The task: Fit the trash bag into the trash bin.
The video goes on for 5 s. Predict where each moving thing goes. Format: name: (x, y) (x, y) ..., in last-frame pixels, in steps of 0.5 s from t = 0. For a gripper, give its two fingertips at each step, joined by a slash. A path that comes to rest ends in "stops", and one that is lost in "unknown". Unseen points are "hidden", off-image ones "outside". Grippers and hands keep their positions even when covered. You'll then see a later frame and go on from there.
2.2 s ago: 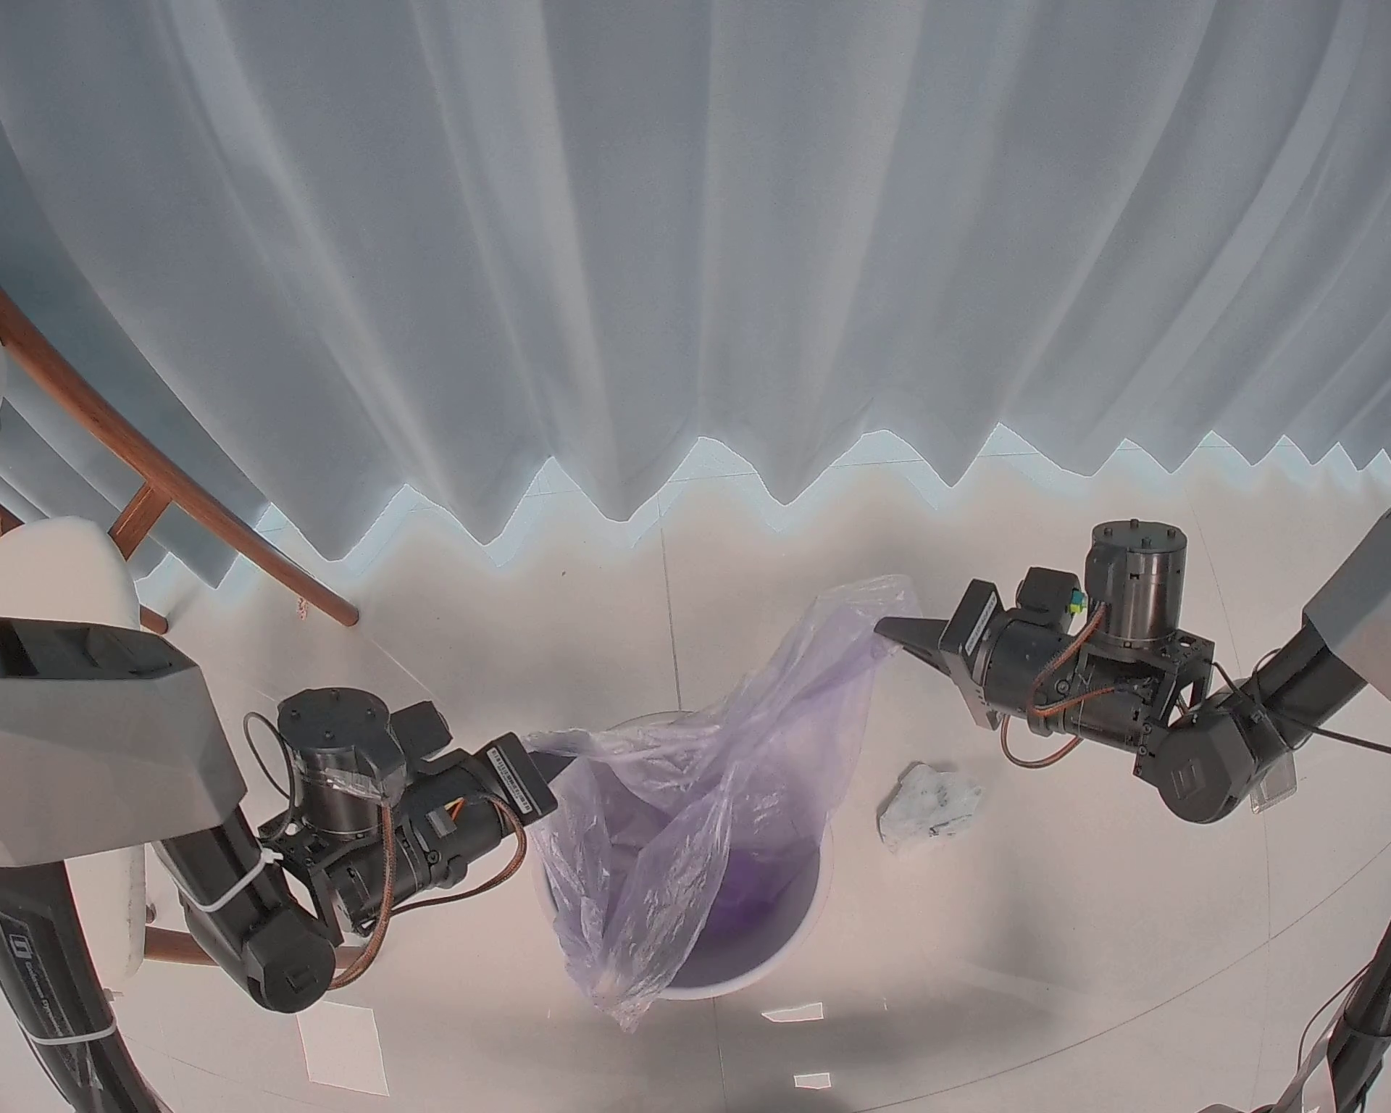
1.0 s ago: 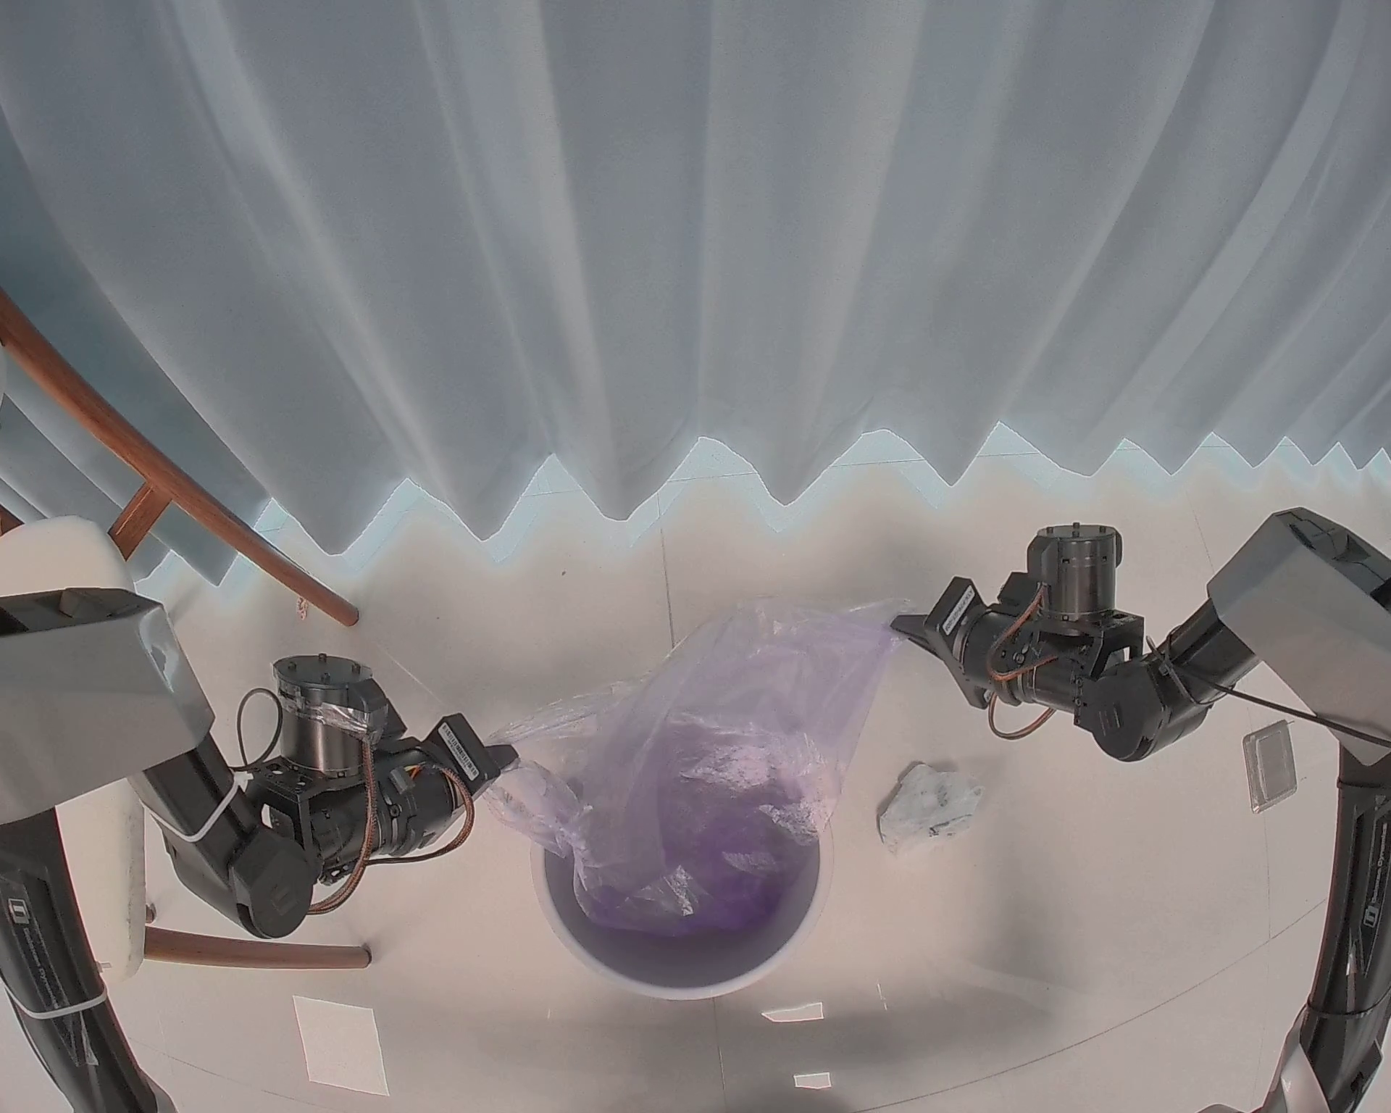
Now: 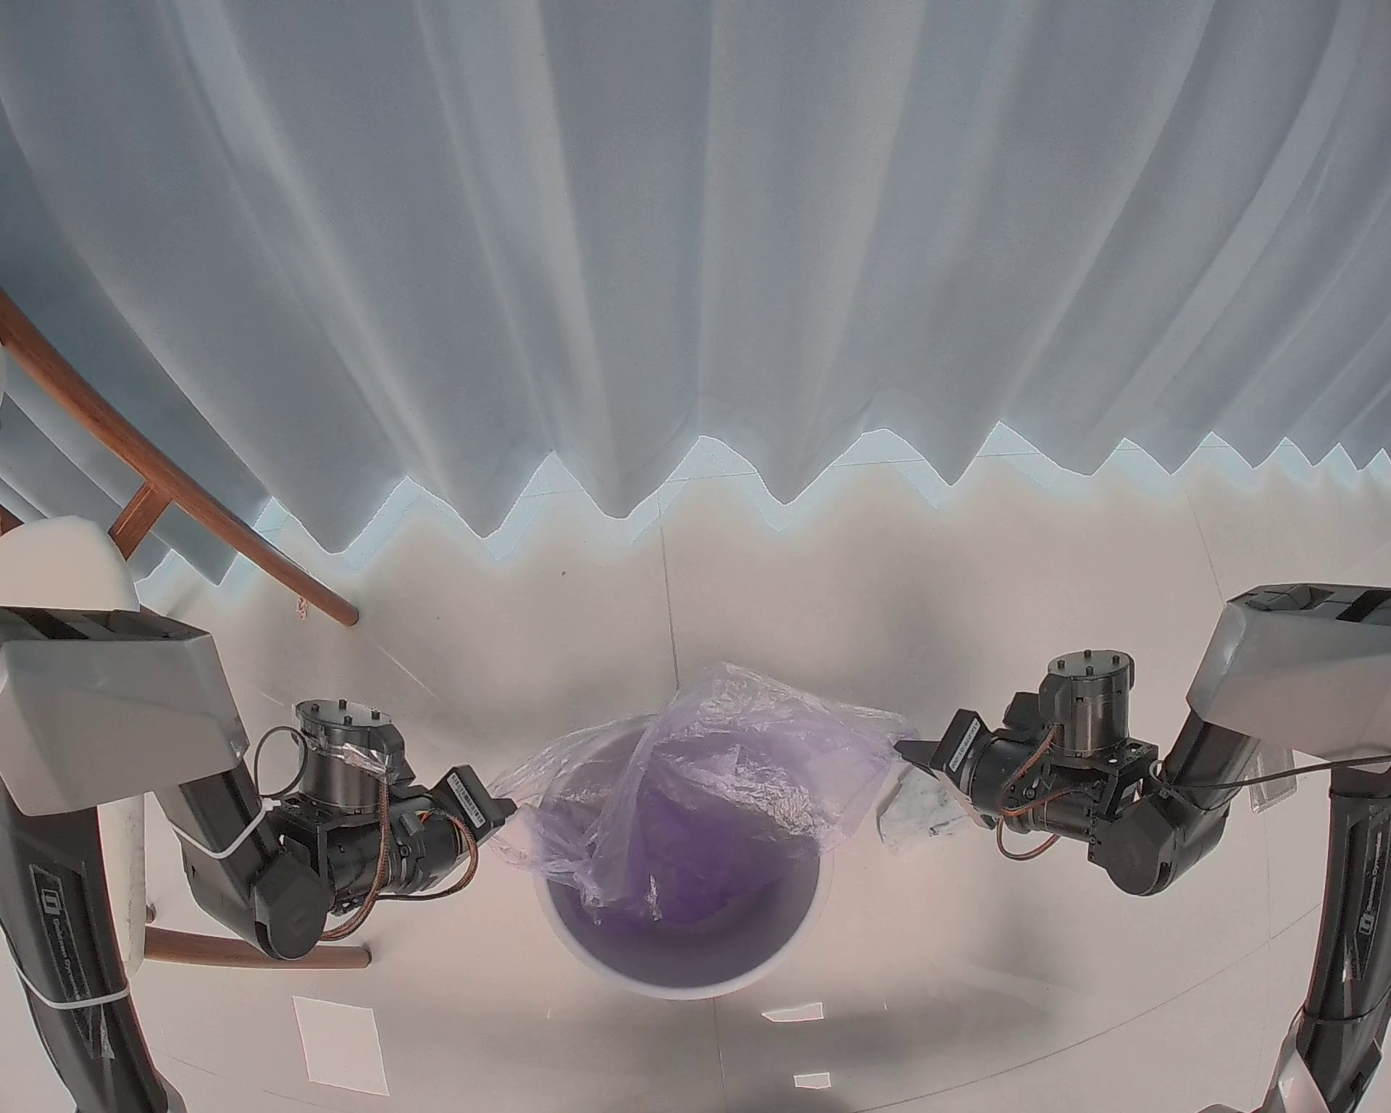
purple translucent trash bag: (700, 791) (694, 794) (687, 798) (682, 797) (679, 782) (677, 767) (681, 723) (686, 690) (695, 687) (710, 691) (724, 696)
robot's left gripper: (511, 813)/(514, 810) (495, 830)/(543, 786) (451, 777)/(507, 713) (453, 754)/(503, 690) (495, 792)/(552, 736) (490, 698)/(538, 637) (491, 714)/(539, 657) (460, 675)/(503, 613) (462, 679)/(506, 617) (474, 727)/(523, 669) (541, 838)/(606, 794)
robot's right gripper: (900, 752)/(903, 756) (911, 761)/(914, 764) (899, 777)/(902, 781) (858, 712)/(905, 769) (869, 742)/(924, 804) (752, 719)/(823, 794) (661, 662)/(755, 739) (631, 652)/(733, 703) (612, 673)/(703, 712) (660, 764)/(667, 766) (657, 876)/(664, 877)

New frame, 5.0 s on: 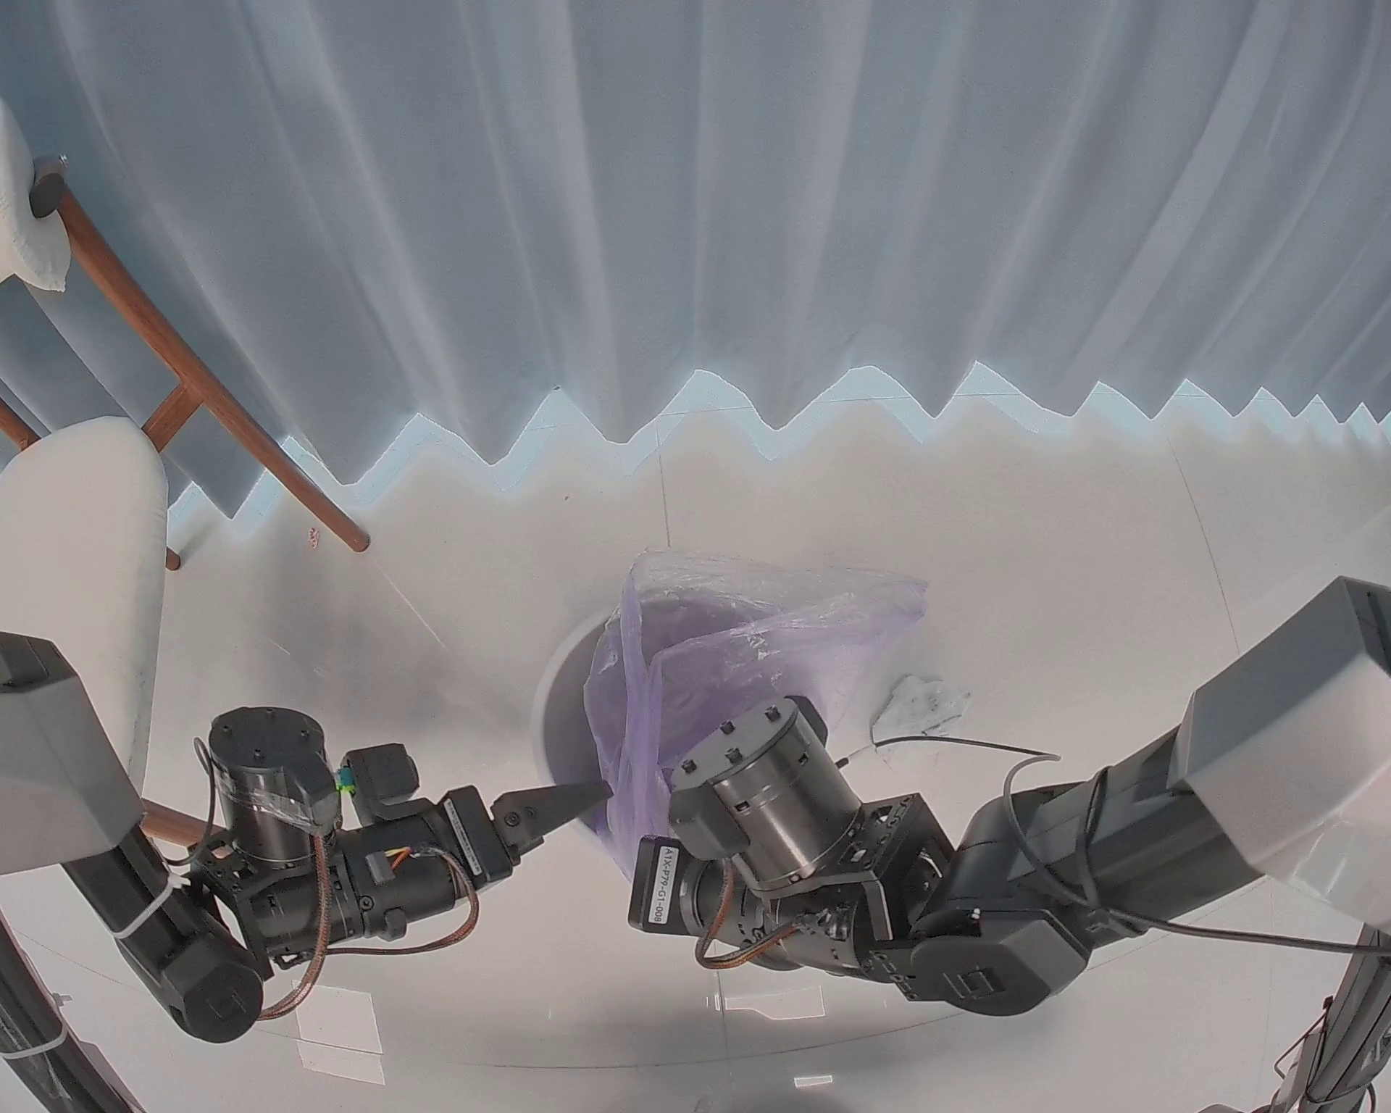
purple translucent trash bag: (724, 696) (725, 691) (726, 690) (722, 693) (712, 700) (709, 711) (706, 722) (704, 720) (702, 718) (693, 722) (682, 735)
robot's left gripper: (541, 838)/(606, 794) (573, 850)/(641, 812) (572, 865)/(642, 827) (578, 855)/(620, 830) (589, 819)/(592, 817) (590, 820)/(593, 818) (607, 842)/(610, 841) (621, 850)/(624, 849) (611, 840)/(615, 838) (538, 805)/(541, 804) (505, 823)/(509, 822)
robot's right gripper: (657, 876)/(664, 877) (648, 895)/(655, 895) (647, 895)/(654, 896) (642, 903)/(650, 903) (647, 895)/(654, 896) (620, 782)/(745, 824) (677, 580)/(776, 656) (741, 623)/(757, 635) (780, 675)/(786, 679) (831, 792)/(837, 796) (821, 876)/(826, 879)

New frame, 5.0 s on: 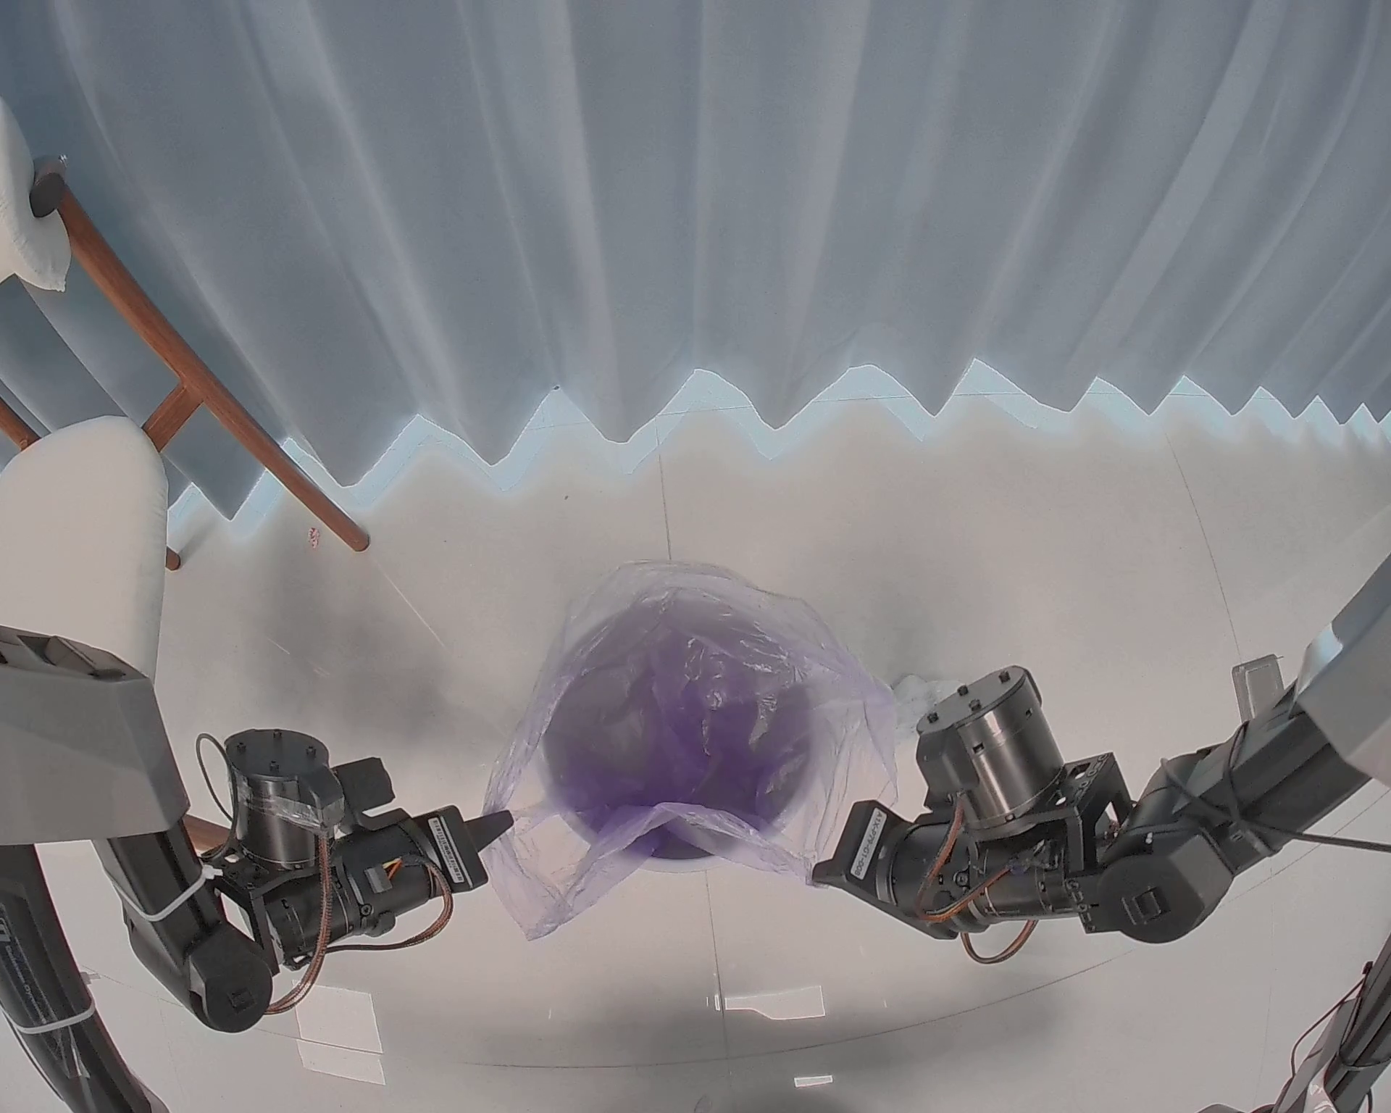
purple translucent trash bag: (682, 735) (682, 778) stops
robot's left gripper: (505, 823)/(509, 822) (490, 838)/(494, 837) (479, 842)/(483, 841) (481, 833)/(485, 832) (483, 820)/(486, 819) (445, 810)/(516, 786) (428, 736)/(503, 709) (415, 563)/(441, 502) (450, 590)/(543, 609) (484, 596)/(568, 658) (516, 639)/(576, 685)
robot's right gripper: (821, 876)/(826, 879) (816, 920)/(821, 922) (835, 906)/(840, 908) (857, 851)/(861, 854) (852, 842)/(864, 848) (814, 832)/(903, 876) (865, 858)/(962, 876) (924, 843)/(1019, 823) (910, 767)/(1005, 733) (862, 660)/(954, 638) (862, 669)/(952, 648)

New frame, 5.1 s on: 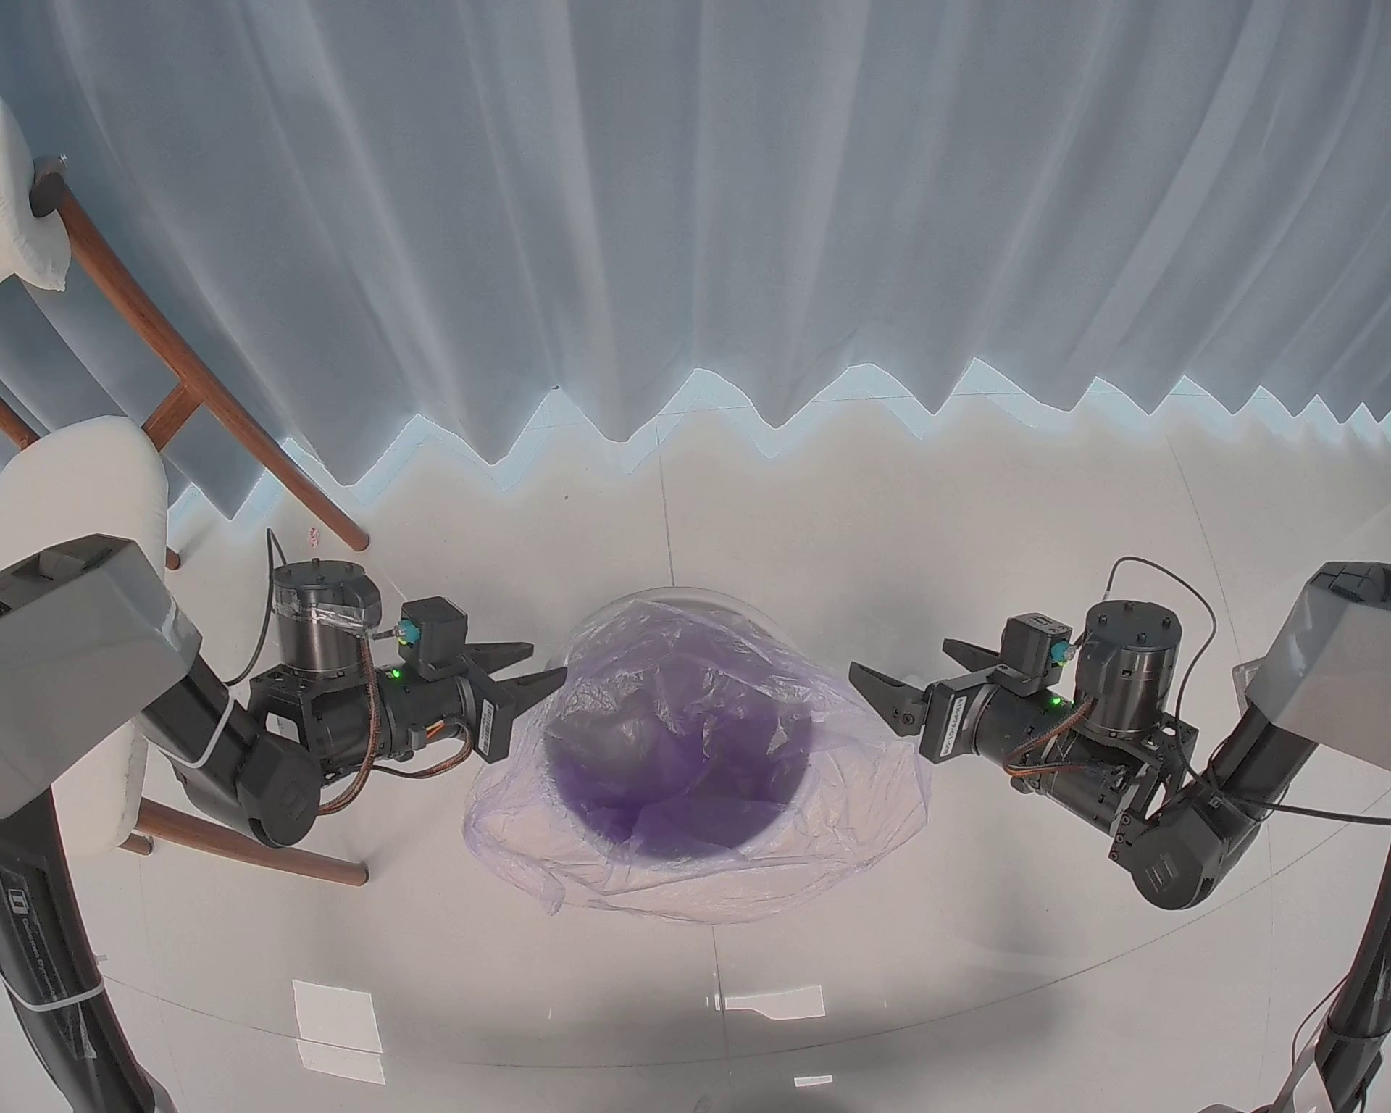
purple translucent trash bag: (689, 772) (689, 772) (689, 772) (689, 770) (688, 767) (687, 764) (696, 740) (710, 714) (709, 723) stops
robot's left gripper: (533, 653)/(562, 675) (556, 653)/(559, 656) (556, 647)/(560, 650) (527, 604)/(607, 665) (568, 661)/(574, 665) (562, 646)/(566, 649) (566, 594)/(570, 596) (558, 567)/(561, 568) (545, 587)/(547, 586) (512, 587)/(555, 587) (526, 633)/(622, 681)
robot's right gripper: (859, 673)/(949, 652) (825, 699)/(914, 670) (797, 696)/(885, 665) (795, 694)/(883, 664) (796, 701)/(884, 670) (827, 675)/(841, 670) (844, 604)/(848, 603) (869, 540)/(872, 543) (865, 568)/(867, 571) (866, 567)/(868, 571) (859, 587)/(861, 589)

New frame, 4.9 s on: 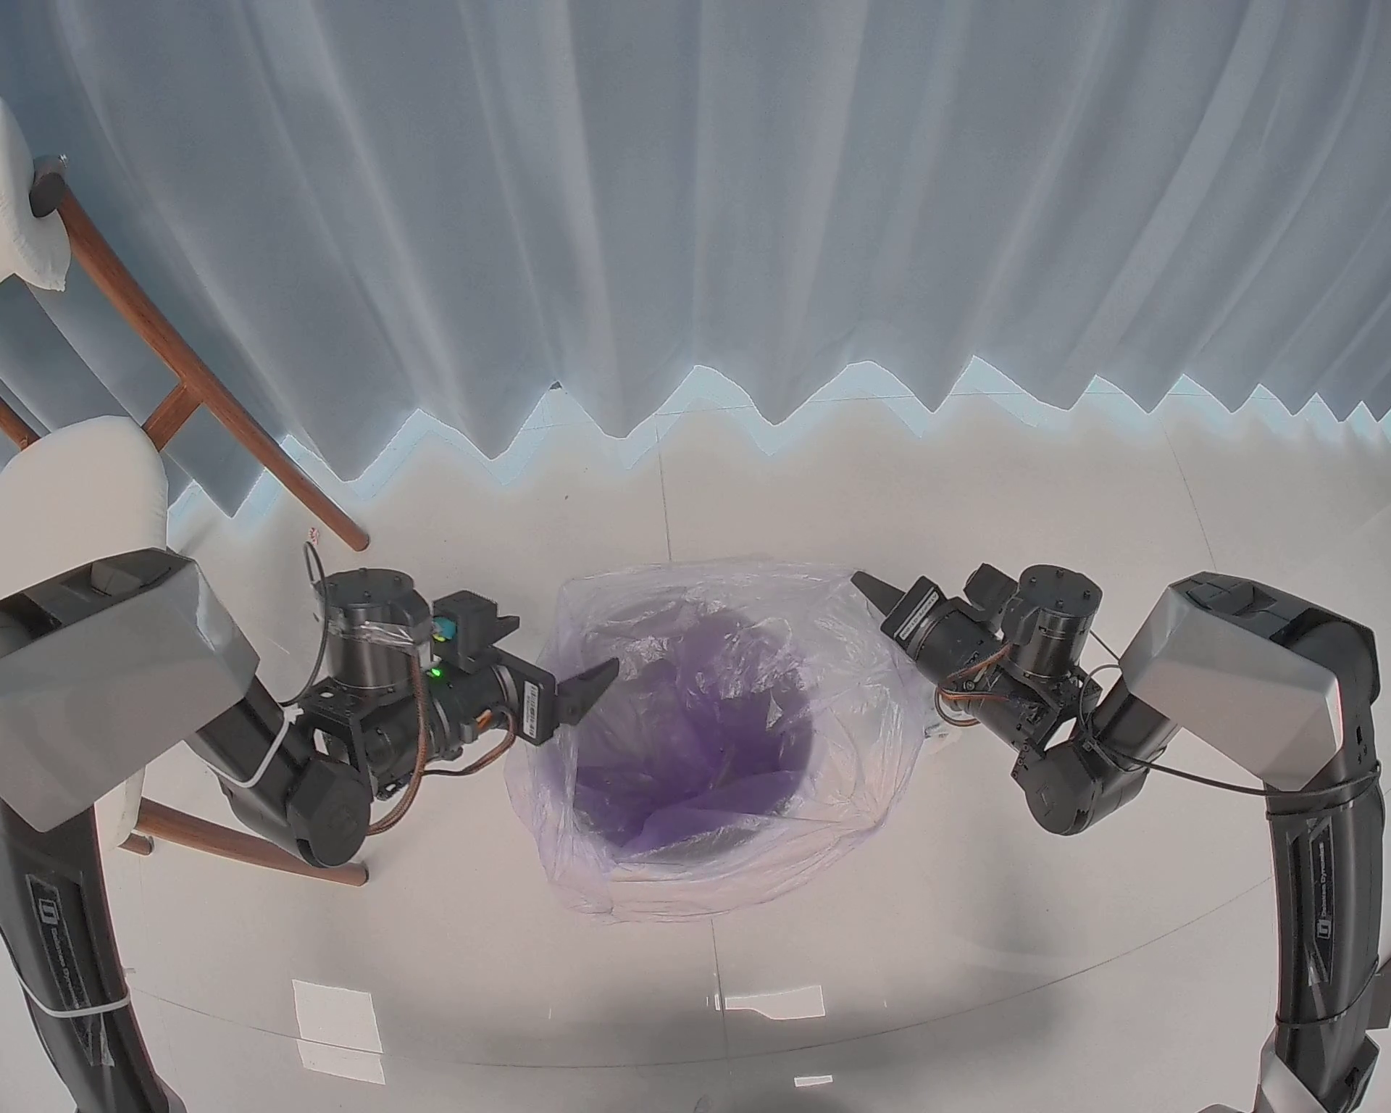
purple translucent trash bag: (709, 733) (704, 735) (706, 725) (708, 715) (709, 715) (704, 726) (682, 713) (682, 713) (684, 714) (688, 719) (692, 725)
robot's left gripper: (519, 626)/(612, 667) (563, 641)/(571, 644) (547, 613)/(552, 613) (568, 605)/(571, 603) (564, 617)/(566, 615) (556, 636)/(558, 633) (509, 633)/(536, 562) (506, 642)/(521, 556) (492, 661)/(508, 578) (479, 726)/(510, 652) (503, 756)/(540, 688)
robot's right gripper: (860, 582)/(862, 585) (859, 591)/(862, 593) (860, 576)/(863, 579) (853, 580)/(855, 583) (848, 609)/(850, 613) (847, 635)/(848, 638) (856, 596)/(879, 655) (865, 602)/(878, 665) stops

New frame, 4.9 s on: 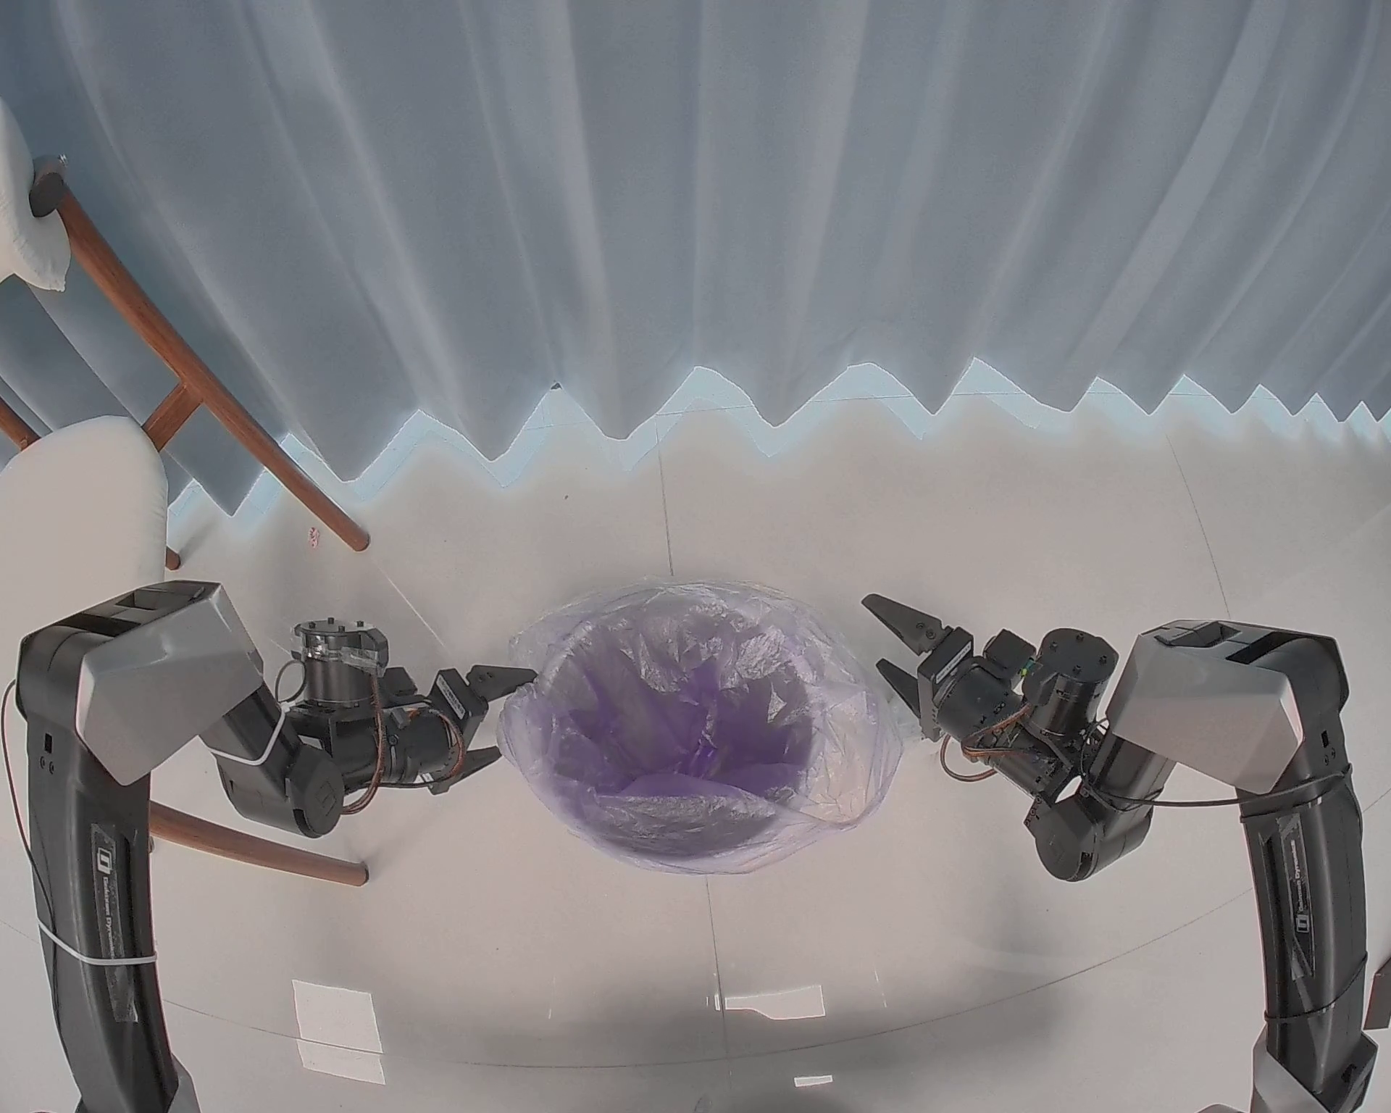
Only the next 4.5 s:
purple translucent trash bag: (693, 726) (689, 722) (688, 719) (687, 717) (686, 719) (682, 716) (672, 687) (683, 661) stops
robot's left gripper: (500, 751)/(536, 682) (478, 725)/(512, 652) (457, 737)/(495, 655) (526, 801)/(584, 731) (565, 788)/(578, 772) (547, 819)/(551, 815) (526, 782)/(529, 779) (558, 790)/(561, 787) stops
robot's right gripper: (870, 606)/(884, 669) (870, 609)/(884, 672) (871, 619)/(894, 691) (866, 595)/(905, 669) (859, 595)/(900, 669) (793, 726)/(851, 792) (780, 738)/(834, 814) (769, 763)/(825, 837) (766, 747)/(789, 783) (776, 794)/(779, 799)

